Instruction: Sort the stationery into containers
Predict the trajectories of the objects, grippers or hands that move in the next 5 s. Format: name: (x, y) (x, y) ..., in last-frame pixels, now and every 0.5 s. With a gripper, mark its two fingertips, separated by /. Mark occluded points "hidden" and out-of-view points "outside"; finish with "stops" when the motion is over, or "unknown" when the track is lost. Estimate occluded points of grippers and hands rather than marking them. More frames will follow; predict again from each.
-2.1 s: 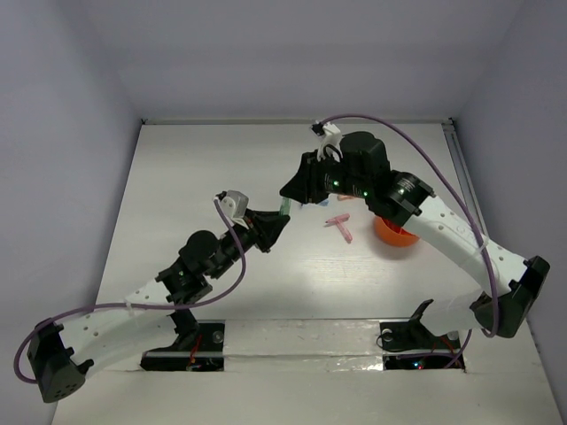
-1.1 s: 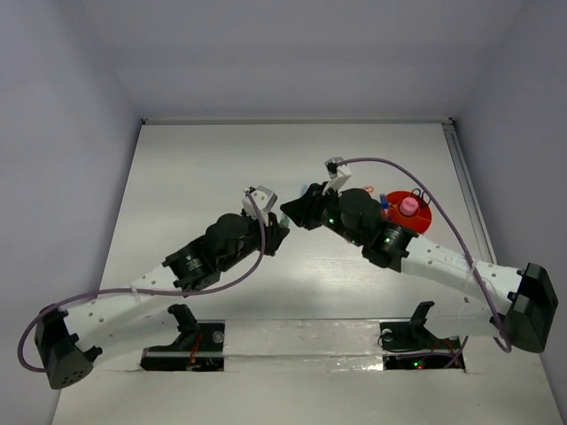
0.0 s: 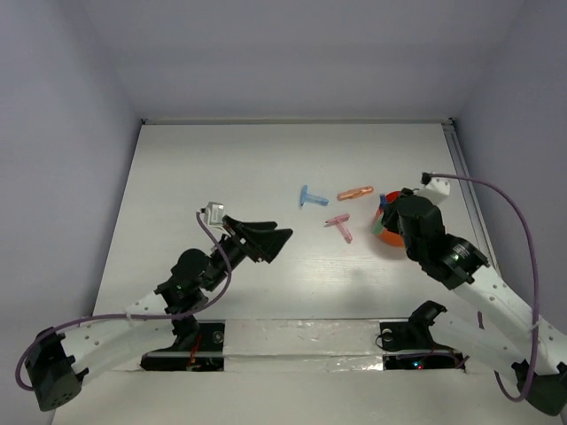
green highlighter: (379, 225) hidden hidden hidden hidden (406, 232) stops
blue highlighter: (311, 197) (311, 197) (311, 197) (311, 197) (311, 197) (311, 197) (311, 197) (311, 197) (311, 197) (312, 194) (308, 183)
robot's left gripper: (275, 221)/(290, 228) (275, 212)/(294, 225) (284, 212)/(306, 226) (286, 211)/(308, 226) (284, 211)/(308, 224) (280, 213)/(304, 223) (265, 208)/(292, 215) (263, 210)/(290, 217) (263, 212)/(291, 218) (258, 209)/(286, 214) (259, 205)/(286, 208)
robot's right gripper: (388, 204)/(394, 206) (430, 217)/(436, 221) (436, 207)/(441, 212) (427, 207)/(432, 211) (419, 208)/(431, 216) (404, 194)/(419, 199) (337, 195)/(343, 193) (318, 209)/(331, 200) (319, 209)/(330, 202) (320, 204)/(325, 201) (319, 197)/(321, 195)

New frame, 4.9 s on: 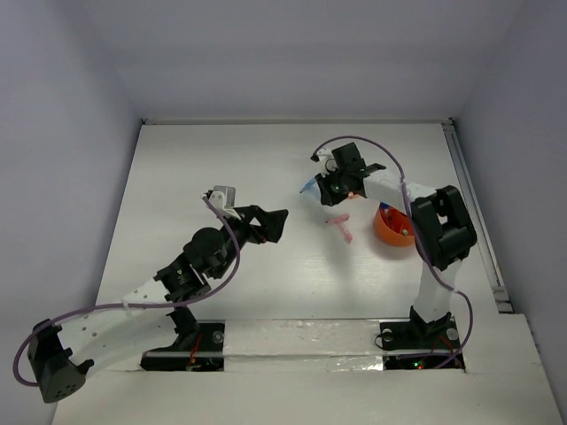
blue highlighter: (313, 189) (303, 188) (308, 211) (306, 213) (301, 210) (300, 208) stops
robot's left gripper: (258, 206)/(286, 209) (255, 188)/(279, 189) (273, 189)/(286, 190) (283, 195)/(293, 197) (294, 208)/(301, 209) (292, 209)/(300, 211) (283, 202)/(295, 204) (289, 196)/(298, 197) (286, 190)/(295, 193) (293, 197)/(301, 200) (280, 201)/(293, 204)
robot's right gripper: (321, 202)/(324, 201) (318, 217)/(321, 215) (320, 230)/(322, 228) (315, 228)/(317, 226) (312, 227)/(314, 225) stops

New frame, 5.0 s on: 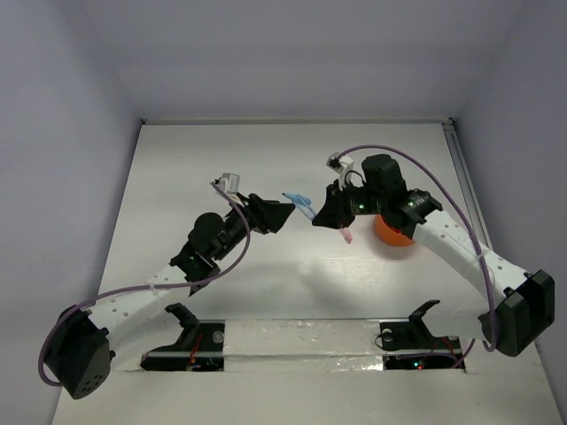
blue highlighter: (301, 205) (300, 206) (299, 208) (296, 203) (293, 198) (289, 193) (291, 196) (292, 198) (292, 199) (296, 213) (300, 229)
robot's left gripper: (280, 201)/(293, 204) (282, 193)/(291, 197) (284, 193)/(289, 196) (288, 198)/(294, 200) (263, 201)/(276, 207) (256, 203)/(274, 210) (272, 192)/(288, 205) (284, 191)/(295, 200) (292, 195)/(295, 197) (286, 199)/(289, 201) (292, 225)/(295, 227)
robot's right gripper: (312, 223)/(314, 221) (308, 225)/(309, 223) (304, 225)/(306, 223) (302, 224)/(304, 222) (301, 215)/(303, 214) (298, 210)/(299, 211) (301, 215)/(302, 216) (301, 219)/(301, 220) (302, 220)/(302, 222) (301, 215)/(302, 216) (304, 207)/(309, 203)

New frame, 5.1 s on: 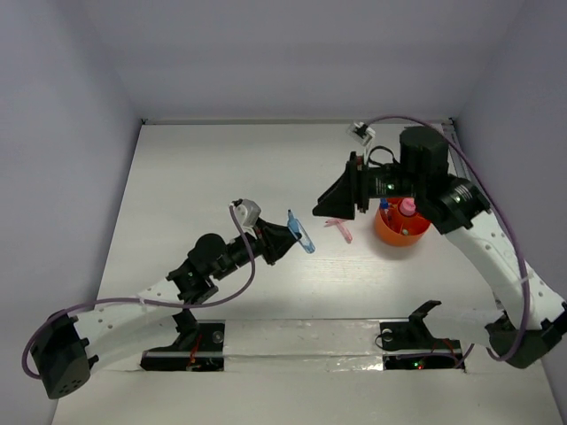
blue highlighter: (301, 233) (303, 221) (300, 206) (301, 199) (303, 193) (297, 192) (285, 194) (281, 194) (280, 194) (279, 196) (285, 201)
robot's left gripper: (298, 230)/(300, 233) (306, 208)/(308, 209) (300, 214)/(301, 215) (305, 206)/(306, 206) (305, 205)/(305, 206) (299, 207)/(300, 208) (289, 210)/(291, 212) (286, 213)/(287, 215) (285, 213)/(286, 215) (283, 208)/(285, 210) (286, 209)/(288, 211)
robot's right gripper: (313, 211)/(317, 201) (333, 217)/(344, 191) (313, 226)/(318, 193) (298, 226)/(299, 200) (299, 208)/(300, 199) (291, 181)/(292, 175) (278, 170)/(280, 166) (278, 168)/(279, 164) (274, 167)/(276, 163) (272, 177)/(273, 173) (278, 186)/(279, 182)

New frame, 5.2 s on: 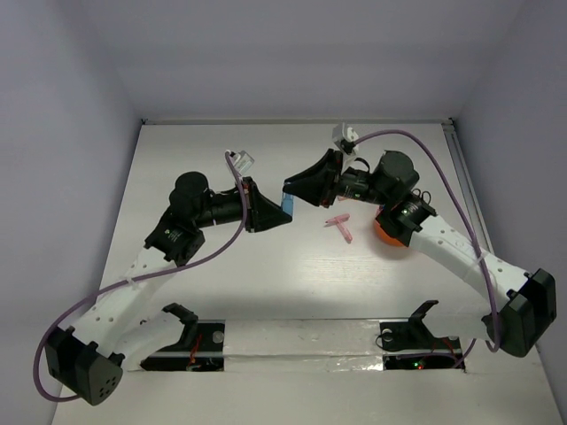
blue highlighter: (288, 203) (291, 208) (306, 201) (334, 186) hidden hidden hidden hidden (423, 227) stops
robot's left gripper: (289, 213)/(291, 214) (292, 216)/(293, 217) (271, 195)/(282, 210) (230, 211)/(255, 229) (216, 223)/(242, 233) (222, 220)/(249, 228) (222, 232)/(249, 240) (224, 213)/(251, 220) (228, 207)/(256, 216) stops
robot's right gripper: (283, 191)/(284, 186) (297, 197)/(298, 194) (294, 180)/(297, 179) (385, 189)/(388, 190) (429, 215)/(433, 218) (436, 207)/(440, 210) (422, 203)/(437, 212) (376, 193)/(392, 194) (342, 238)/(359, 236) (345, 237)/(363, 237) (343, 238)/(349, 237)

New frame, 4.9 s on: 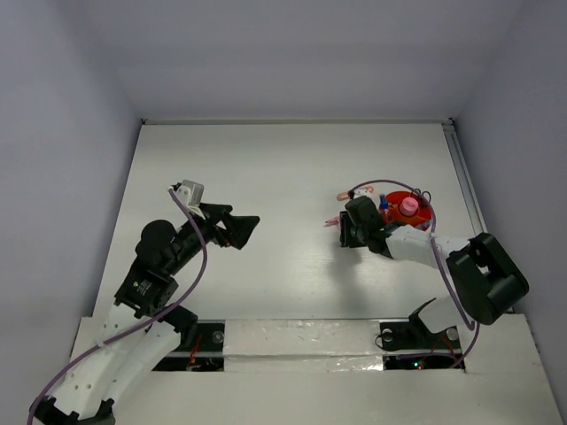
pink highlighter: (340, 226) (325, 211) (309, 195) (301, 198) (296, 205) (294, 206) (293, 204) (288, 209) (298, 222) (303, 220) (304, 185)
robot's left gripper: (232, 206)/(259, 216) (232, 206)/(259, 216) (242, 211)/(261, 216) (261, 199)/(281, 212) (268, 189)/(290, 204) (282, 195)/(295, 206) (291, 203)/(294, 205) (283, 215)/(286, 217) (297, 233)/(299, 235) (299, 219)/(300, 221) (302, 182)/(303, 183)
robot's right gripper: (341, 238)/(351, 237) (344, 236)/(347, 236) (312, 208)/(314, 207) (300, 216)/(300, 217) (302, 221)/(301, 222) (302, 222)/(301, 224) (301, 223)/(300, 224) (299, 209)/(297, 213) (319, 218)/(325, 205) (329, 232)/(336, 207) (304, 221)/(315, 193)

